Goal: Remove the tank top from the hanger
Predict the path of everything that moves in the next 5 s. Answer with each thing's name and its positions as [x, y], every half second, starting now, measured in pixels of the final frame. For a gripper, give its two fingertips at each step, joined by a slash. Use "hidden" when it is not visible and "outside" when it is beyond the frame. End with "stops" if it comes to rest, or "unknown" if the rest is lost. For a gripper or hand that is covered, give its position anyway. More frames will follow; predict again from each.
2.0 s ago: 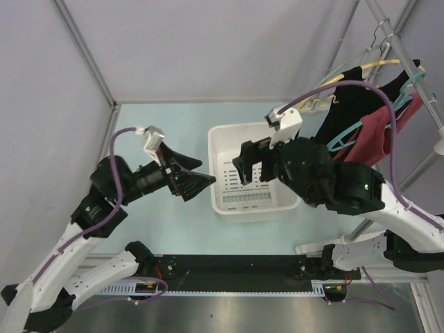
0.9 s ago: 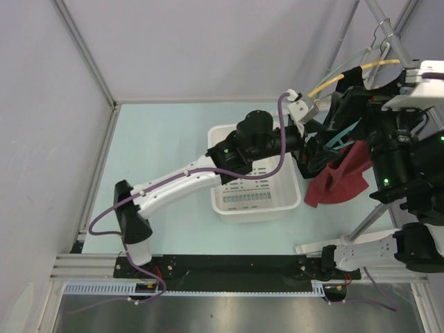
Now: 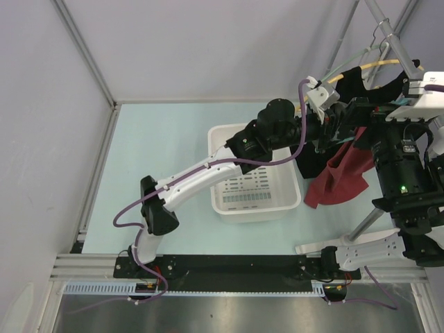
red tank top: [354, 155] [343, 154] [327, 153] [303, 154] [280, 164] [277, 171] [280, 174] [282, 173] stops
teal plastic hanger: [375, 119] [358, 115] [336, 110] [303, 115] [267, 129] [265, 140] [269, 154] [266, 150] [260, 139] [259, 139] [262, 142]
robot's left gripper: [351, 129]/[352, 131] [346, 121]/[347, 123] [315, 128]/[317, 129] [260, 134]/[262, 136] [230, 145]/[232, 147] [229, 155]/[230, 157] [234, 162]/[235, 164] [203, 133]/[215, 149] [190, 137]/[197, 151] [255, 144]/[274, 158] [262, 138]/[274, 143]
robot's right gripper: [335, 102]/[381, 102] [336, 98]/[383, 99] [331, 101]/[378, 101] [275, 131]/[312, 115] [233, 120]/[265, 106] [260, 109]/[281, 101] [271, 113]/[271, 113] [277, 109]/[278, 108] [275, 98]/[277, 97] [273, 99]/[275, 98] [280, 102]/[281, 102]

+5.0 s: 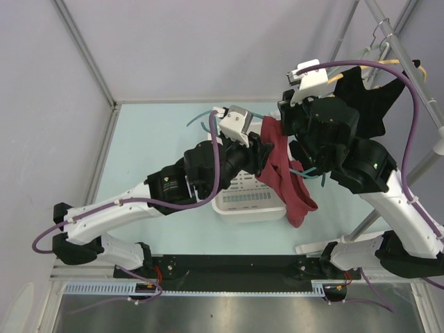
red tank top: [284, 171] [281, 171] [272, 165] [254, 141] [237, 118] [248, 118] [253, 116] [246, 99] [247, 147] [247, 177] [246, 178]
teal plastic hanger: [262, 142] [274, 150] [288, 154] [297, 147] [306, 140] [299, 144] [297, 147] [295, 150] [289, 165] [286, 178] [286, 187]
robot's left gripper: [262, 139]/[273, 144] [276, 138]/[276, 138] [219, 111]/[219, 111] [203, 67]/[203, 67] [240, 39]/[240, 39] [258, 22]/[258, 22] [270, 23]/[270, 23] [254, 1]/[254, 1] [255, 106]/[255, 106] [241, 157]/[258, 163] [193, 151]/[209, 166]
robot's right gripper: [279, 102]/[281, 102] [284, 110]/[286, 109] [310, 119]/[312, 119] [330, 104]/[332, 103] [344, 105]/[346, 105] [332, 111]/[333, 110] [330, 113]/[332, 113] [328, 114]/[330, 114] [324, 125]/[326, 125] [297, 147]/[298, 146] [297, 154]/[299, 153]

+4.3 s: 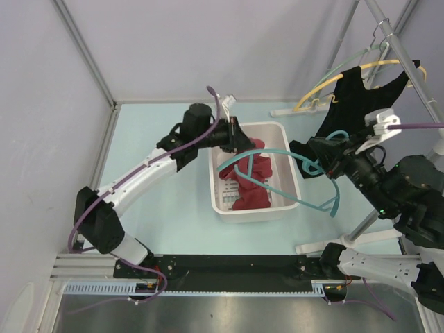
teal plastic hanger: [286, 174] [286, 184] [286, 193] [285, 201] [284, 193] [310, 166] [360, 136] [373, 140] [387, 143] [392, 153] [402, 154]
robot's left gripper: [253, 145]/[255, 145] [215, 146]/[233, 155] [192, 151]/[197, 179] [234, 197]/[238, 218] [235, 195]/[236, 196] [248, 171]/[249, 174] [324, 139]/[326, 142] [347, 154]/[349, 156] [326, 165]/[339, 184] [281, 156]/[299, 183] [202, 169]/[215, 195]
robot's right gripper: [308, 139]/[310, 138] [296, 149]/[297, 149] [290, 166]/[292, 165] [282, 169]/[283, 168] [272, 173]/[293, 153] [349, 151]/[355, 117] [322, 139]/[318, 102] [380, 143]/[370, 102] [319, 125]/[335, 113] [318, 133]/[343, 131] [284, 100]/[318, 103]

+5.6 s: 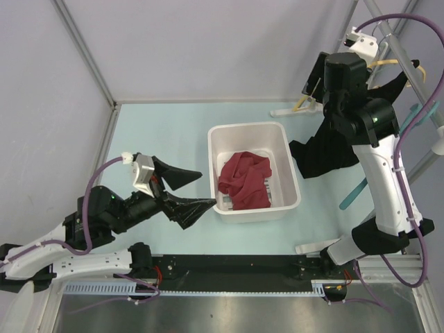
teal plastic hanger: [397, 154] [394, 151] [391, 148] [389, 145] [387, 143] [390, 142] [388, 138] [389, 141] [394, 149] [401, 156] [396, 150]
black tank top: [347, 122] [347, 122] [347, 122] [348, 122] [348, 121] [343, 123] [341, 126] [340, 121] [338, 123] [336, 131] [323, 138]
yellow hanger: [361, 79] [361, 79] [363, 79] [366, 78] [369, 76] [362, 78] [359, 86] [356, 93] [358, 100] [361, 117] [343, 117]
robot's left gripper: [204, 174]/[217, 199] [220, 179]/[236, 204] [222, 179]/[237, 204] [218, 175]/[234, 201] [218, 176]/[233, 202] [216, 175]/[232, 201] [216, 174]/[232, 201] [217, 174]/[234, 201] [218, 175]/[234, 201] [226, 173]/[241, 200] [225, 167]/[239, 195]
robot's right gripper: [312, 79]/[337, 88] [326, 82]/[342, 90] [326, 74]/[341, 83] [329, 77]/[337, 82] [337, 86]/[340, 88] [340, 79]/[348, 85] [345, 81]/[347, 82] [343, 85]/[345, 86] [340, 92]/[342, 93] [345, 119]/[348, 120] [343, 148]/[344, 146]

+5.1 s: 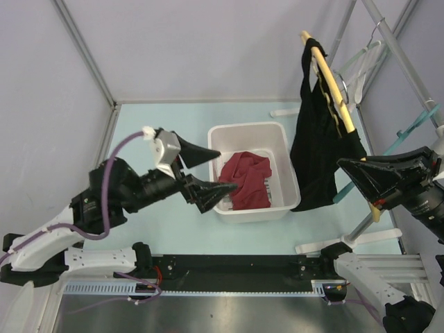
teal plastic hanger: [395, 149] [393, 146] [390, 144] [389, 142] [390, 139] [392, 132] [395, 135] [393, 139] [390, 142] [389, 144] [395, 150]
black tank top: [321, 139] [296, 140] [283, 147] [275, 148] [266, 150] [271, 155] [273, 168] [272, 170] [271, 169] [259, 165] [261, 164]
yellow hanger: [340, 117] [305, 120] [285, 127] [283, 139] [281, 149] [280, 112] [271, 111] [264, 111] [258, 106] [235, 60] [231, 75]
robot's left gripper: [220, 153]/[236, 182] [197, 76]/[227, 98] [234, 83]/[244, 92] [226, 78]/[226, 78] [219, 79]/[219, 79] [217, 95]/[233, 101] [213, 85]/[225, 101] [241, 91]/[246, 90] [253, 86]/[253, 86] [252, 79]/[252, 79] [249, 77]/[249, 77]
robot's right gripper: [338, 155]/[340, 153] [303, 160]/[303, 158] [301, 169]/[300, 166] [301, 184]/[300, 182] [309, 206]/[308, 203] [289, 149]/[289, 147] [275, 139]/[276, 138] [265, 151]/[266, 150] [255, 160]/[256, 158] [258, 161]/[273, 147] [248, 158]/[262, 142]

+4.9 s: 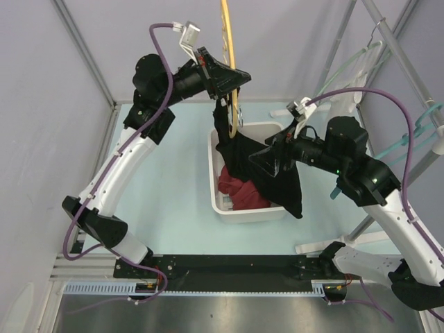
teal plastic hanger: [394, 149] [400, 152] [402, 153] [401, 153] [400, 154] [401, 154] [403, 155] [404, 155] [406, 156] [404, 155] [397, 149]
black tank top: [260, 164] [263, 166] [265, 172] stops
yellow hanger: [230, 66] [235, 104] [234, 121] [276, 122] [317, 124] [338, 127] [342, 123] [357, 112] [363, 110] [370, 121] [368, 125]
robot's left gripper: [249, 75]/[249, 76] [249, 96]/[249, 95] [237, 90]/[236, 89] [236, 106]/[233, 105] [209, 125]/[212, 136] [208, 131]/[212, 141] [210, 132]/[215, 141] [213, 132]/[219, 139] [215, 133]/[221, 140] stops
robot's right gripper: [250, 157]/[264, 141] [243, 165]/[253, 147] [234, 170]/[234, 169] [257, 158]/[257, 158] [300, 147]/[300, 147] [347, 142]/[346, 142] [320, 115]/[320, 115] [332, 100]/[332, 101] [340, 96]/[340, 96] [359, 103]/[358, 103] [359, 102]/[352, 113]

